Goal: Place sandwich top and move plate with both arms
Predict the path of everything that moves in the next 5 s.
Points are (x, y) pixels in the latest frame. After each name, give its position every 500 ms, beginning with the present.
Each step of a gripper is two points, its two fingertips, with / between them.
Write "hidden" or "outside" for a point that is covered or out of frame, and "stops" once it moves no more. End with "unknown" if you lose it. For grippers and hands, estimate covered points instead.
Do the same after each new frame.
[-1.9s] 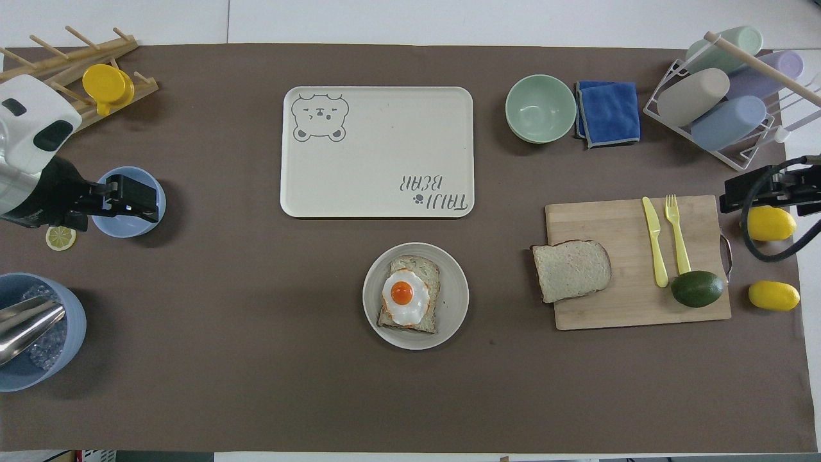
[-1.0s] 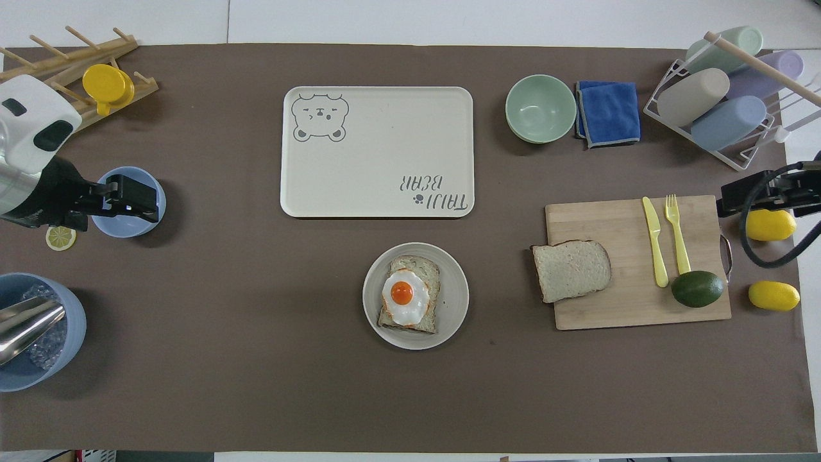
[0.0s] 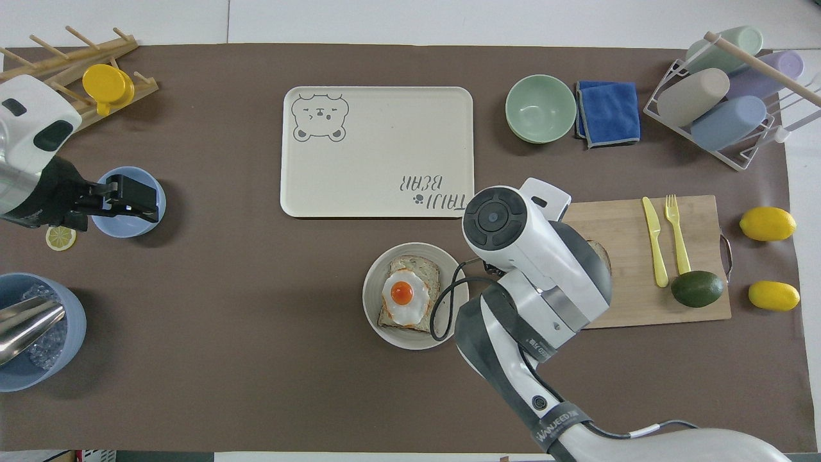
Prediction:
plain bread slice: (572, 269) (572, 269) (572, 269) (570, 269) (540, 270) (474, 273) (424, 298) (414, 304) hidden hidden (413, 305)
robot's left gripper: (151, 212)/(83, 221) (151, 212)/(83, 221) (151, 212)/(83, 221) (151, 212)/(83, 221) (151, 212)/(83, 221) (151, 212)/(83, 221) (151, 212)/(83, 221) (151, 212)/(83, 221) (151, 212)/(83, 221) (152, 212)/(84, 221) (177, 221)/(111, 227)
robot's right gripper: (563, 248)/(515, 261) (572, 260)/(527, 273) (568, 268)/(536, 277) (559, 276)/(545, 281) (537, 272)/(532, 274) (439, 291)/(436, 292) (405, 311)/(402, 312) (394, 315)/(391, 315) (400, 299)/(366, 303) (529, 223)/(472, 221) (696, 218)/(626, 216)

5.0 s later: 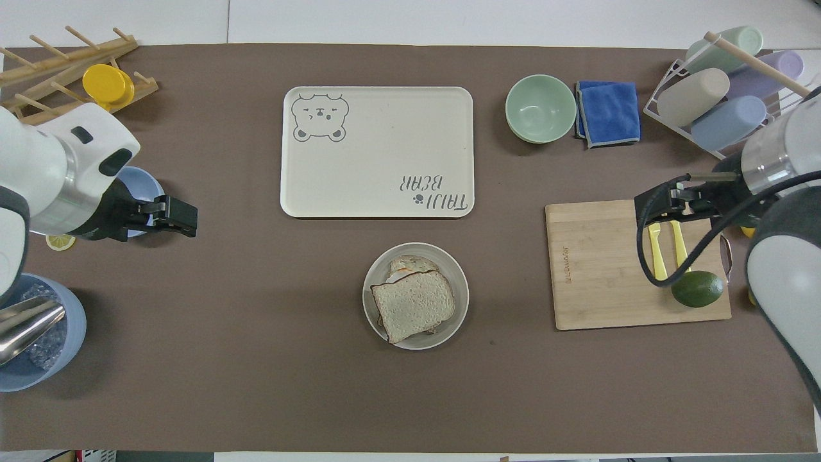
plain bread slice: (413, 305) (413, 305) (413, 305) (415, 306) (421, 307) (421, 307) (422, 307) (422, 307) (421, 305) (405, 267) (383, 208)
round gray plate: (416, 295) (416, 295) (416, 295) (416, 295) (416, 295) (416, 295) (416, 295) (416, 295) (415, 293) (398, 256) (376, 199)
bread slice with fried egg: (409, 295) (409, 295) (409, 295) (409, 295) (409, 295) (409, 295) (409, 295) (409, 295) (408, 293) (392, 256) (370, 199)
robot's left gripper: (184, 224)/(119, 230) (249, 251)/(193, 252) (340, 271)/(292, 274) (366, 281)/(325, 285) (375, 289)/(343, 293) (370, 291)/(349, 293) (369, 292)/(355, 294) (367, 296)/(365, 296) (366, 294)/(364, 294) (334, 263)/(333, 263) (319, 210)/(317, 210)
robot's right gripper: (706, 220)/(636, 218) (746, 226)/(675, 225) (792, 222)/(720, 227) (816, 216)/(743, 222) (811, 204)/(737, 212) outside/(745, 214) outside/(750, 214) outside/(746, 214) stops

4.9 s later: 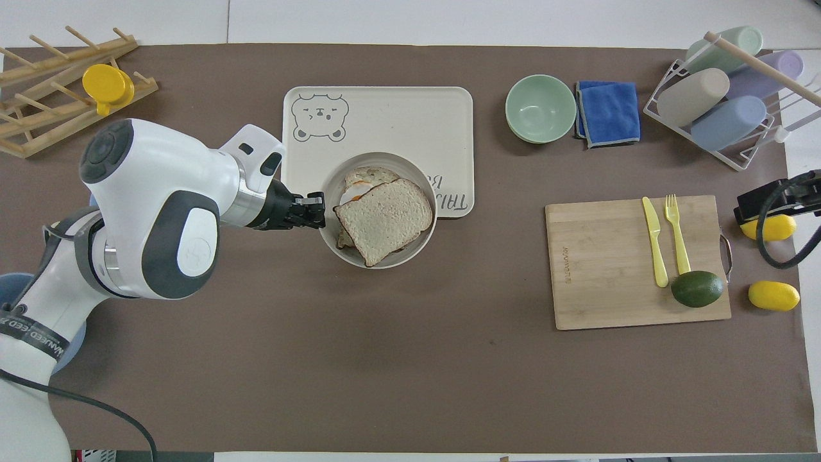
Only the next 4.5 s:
plain bread slice: (384, 219) (378, 167) (373, 157) stops
round gray plate: (377, 209) (372, 159) (367, 149) stops
bread slice with fried egg: (371, 209) (367, 159) (363, 151) stops
robot's left gripper: (321, 221)/(320, 221) (321, 168)/(320, 168) (318, 159)/(316, 160) (317, 160)/(316, 160) (315, 141)/(286, 152) (220, 115)/(174, 133) (144, 158)/(80, 172) (151, 217)/(85, 227) (160, 221)/(94, 230) (149, 226)/(81, 235)

